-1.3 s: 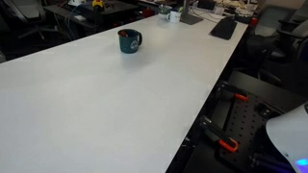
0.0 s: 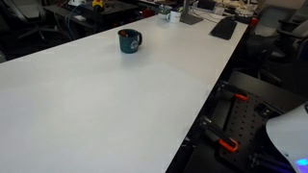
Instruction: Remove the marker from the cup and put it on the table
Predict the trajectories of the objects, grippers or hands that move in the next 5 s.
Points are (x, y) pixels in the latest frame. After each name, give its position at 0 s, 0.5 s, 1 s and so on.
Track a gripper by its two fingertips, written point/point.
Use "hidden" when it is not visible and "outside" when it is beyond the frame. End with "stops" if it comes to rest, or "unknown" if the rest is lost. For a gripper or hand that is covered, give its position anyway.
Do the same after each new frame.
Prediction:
gripper: outside outside outside (156, 1)/(151, 8) (134, 6)/(128, 15) (124, 14)/(119, 21) (133, 19)/(129, 25) (133, 20)/(129, 26) (133, 29)/(134, 35) (131, 30)/(134, 36) (122, 26)/(124, 33)

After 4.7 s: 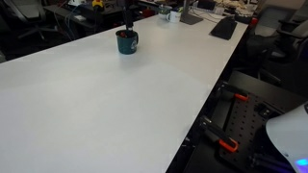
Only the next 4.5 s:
red and white marker: (127, 42) (127, 42) (127, 42) (127, 41) (127, 40) (124, 35) (114, 30) (112, 41) (128, 65) (136, 73)
gripper: (128, 29)/(131, 34) (118, 26)/(121, 32) (121, 29)/(122, 35) (121, 32)/(121, 36) (121, 34)/(121, 36) (119, 30)/(119, 32) (104, 14)/(103, 15) (100, 36)/(101, 38) (121, 63)/(124, 66) (122, 64)/(126, 68)

